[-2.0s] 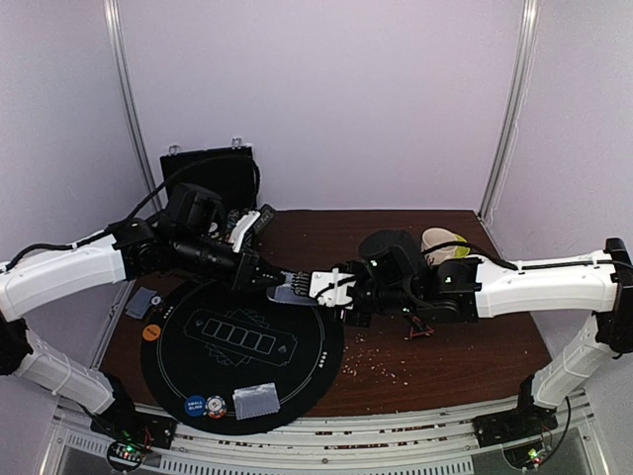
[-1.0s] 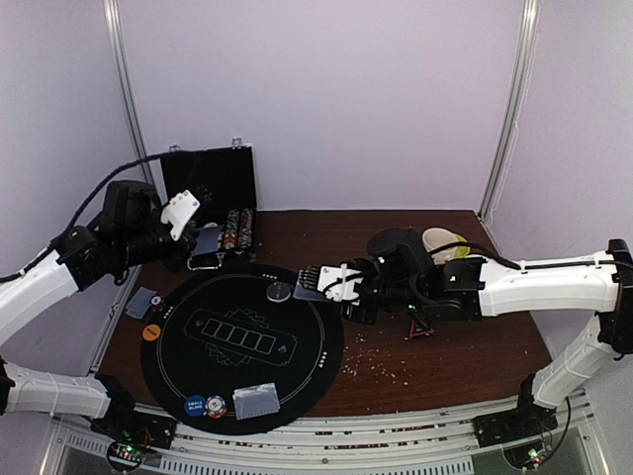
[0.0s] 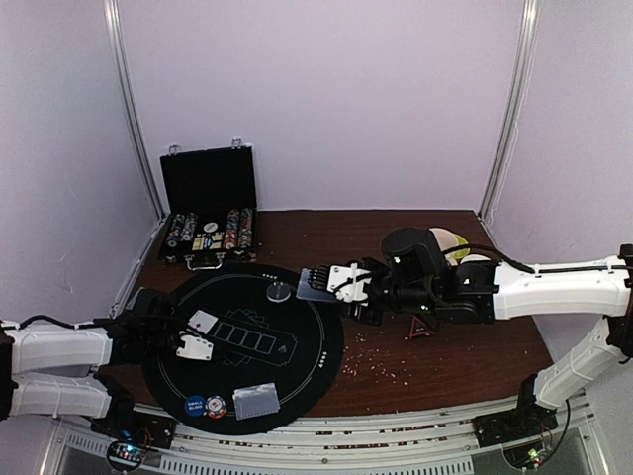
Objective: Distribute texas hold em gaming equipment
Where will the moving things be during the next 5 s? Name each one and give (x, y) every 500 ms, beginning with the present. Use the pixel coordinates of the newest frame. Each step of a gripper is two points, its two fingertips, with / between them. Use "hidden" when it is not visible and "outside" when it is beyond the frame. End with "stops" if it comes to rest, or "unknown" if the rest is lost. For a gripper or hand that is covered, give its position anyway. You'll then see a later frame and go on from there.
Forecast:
left gripper: (206, 337)/(206, 340) (205, 336)/(207, 341) (212, 326)/(217, 338) (209, 279)/(208, 293) (208, 230)/(199, 248) (256, 232)/(243, 250) (293, 263)/(286, 278) (303, 271)/(297, 284) (303, 270)/(298, 284) (302, 269)/(298, 280) (299, 267)/(297, 272)

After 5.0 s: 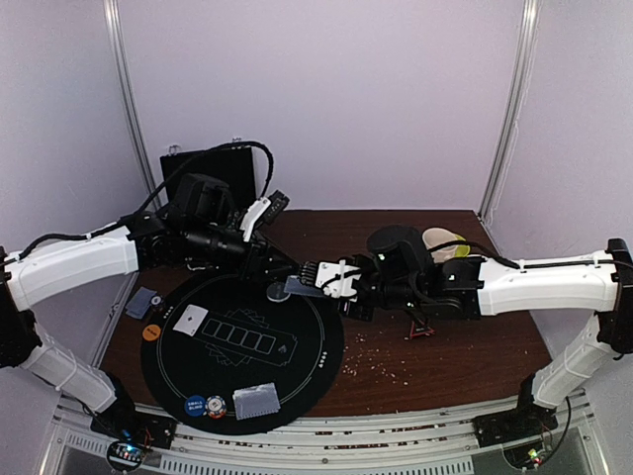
blue-backed card deck: (311, 284) (311, 284) (311, 284) (313, 283) (316, 281) (318, 283) (320, 283) (322, 283) stops
face playing card: (306, 283) (305, 283) (304, 281) (290, 277) (230, 257) hidden (213, 328) stops
left gripper: (299, 267)/(297, 272) (299, 268)/(297, 273) (296, 273)/(294, 277) (279, 269)/(278, 273) (224, 252)/(224, 255) (226, 287)/(226, 290) (225, 330)/(225, 333) (222, 336)/(225, 342) (224, 335)/(228, 345) (225, 334)/(230, 349) (242, 293)/(241, 308)
right gripper: (300, 273)/(305, 287) (300, 273)/(305, 287) (300, 273)/(305, 287) (300, 272)/(305, 286) (305, 271)/(310, 285) (307, 274)/(312, 287) (309, 274)/(314, 288) (312, 275)/(317, 289) stops

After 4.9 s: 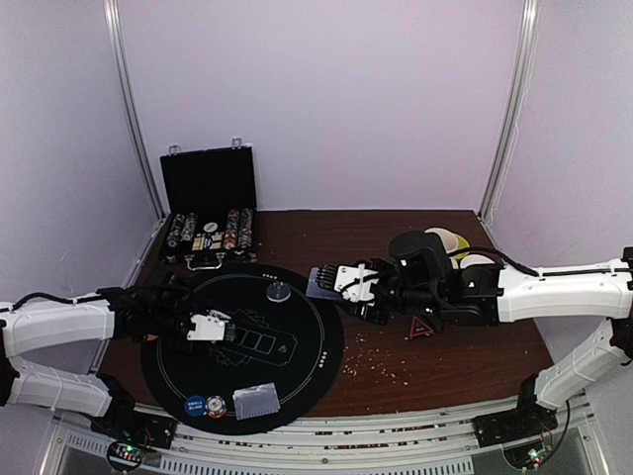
red diamond playing card: hidden hidden hidden (315, 279) (312, 278) (310, 277) (304, 264) (255, 277) hidden (239, 328) (240, 328)
left gripper: (230, 319)/(234, 333) (270, 232)/(257, 247) (305, 264)/(298, 278) (311, 272)/(307, 281) (306, 271)/(304, 276) (301, 269)/(299, 273) (290, 254)/(288, 258) (262, 265)/(261, 269) (265, 297)/(265, 301) (254, 329)/(254, 332) (256, 333)/(261, 340)

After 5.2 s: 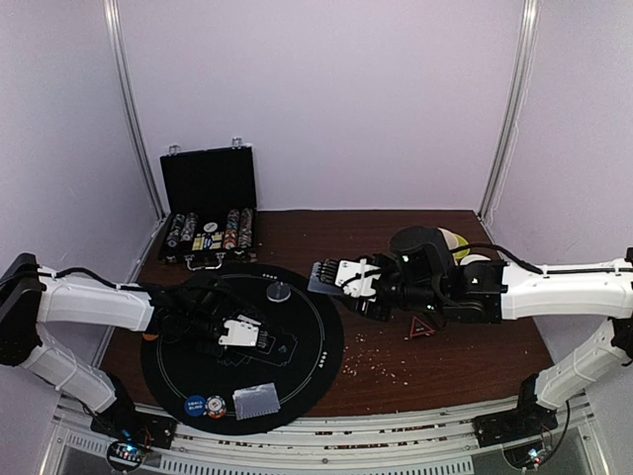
blue-backed playing card: hidden hidden hidden hidden hidden hidden hidden (323, 280) (319, 279) (294, 253) (243, 296)
left gripper: (260, 332)/(267, 340) (260, 332)/(269, 343) (258, 330)/(266, 343) (258, 321)/(265, 335) (276, 273)/(279, 283) (303, 248)/(296, 257) (320, 271)/(315, 281) (318, 272)/(315, 278) (309, 270)/(307, 274) (279, 243)/(277, 247) (231, 293)/(230, 297)

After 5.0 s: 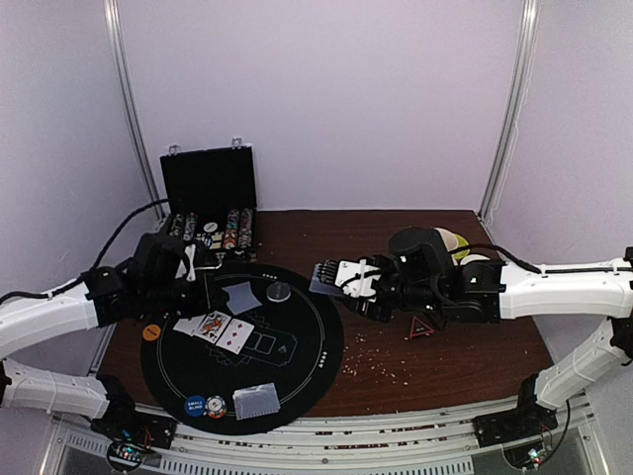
blue-backed card deck: (329, 281) (330, 282) (334, 285) (339, 285) (339, 287) (338, 289) (337, 291) (339, 291) (341, 294) stops
blue-backed playing card: (240, 298) (253, 314) (261, 336) (263, 344) (264, 348) (264, 348) (264, 348) (264, 347) (264, 343) stops
left gripper: (229, 295)/(228, 299) (244, 316)/(243, 320) (252, 338)/(251, 342) (250, 343)/(248, 350) (243, 341)/(240, 354) (255, 337)/(244, 347) (267, 335)/(248, 341) (263, 339)/(244, 345) (260, 336)/(241, 341) (254, 334)/(236, 339) (253, 336)/(235, 340)
right gripper: (318, 272)/(323, 286) (320, 273)/(325, 287) (327, 275)/(331, 290) (332, 275)/(336, 290) (332, 277)/(336, 292) (331, 280)/(335, 294) (330, 283)/(334, 297) (331, 283)/(335, 297) (332, 286)/(336, 299) stops

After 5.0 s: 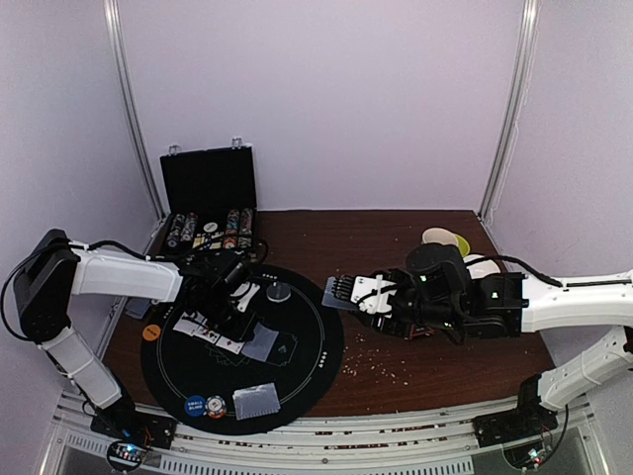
blue-backed playing card: hidden hidden hidden hidden (327, 297) (325, 296) (323, 295) (300, 302) (268, 320) (276, 329) (282, 347)
left gripper: (253, 335)/(235, 340) (256, 338)/(238, 342) (302, 271)/(293, 281) (325, 291)/(320, 303) (324, 291)/(322, 296) (319, 289)/(317, 293) (312, 286)/(310, 290) (287, 293)/(285, 297) (255, 315)/(254, 319) (264, 329)/(263, 333) (270, 345)/(268, 349)

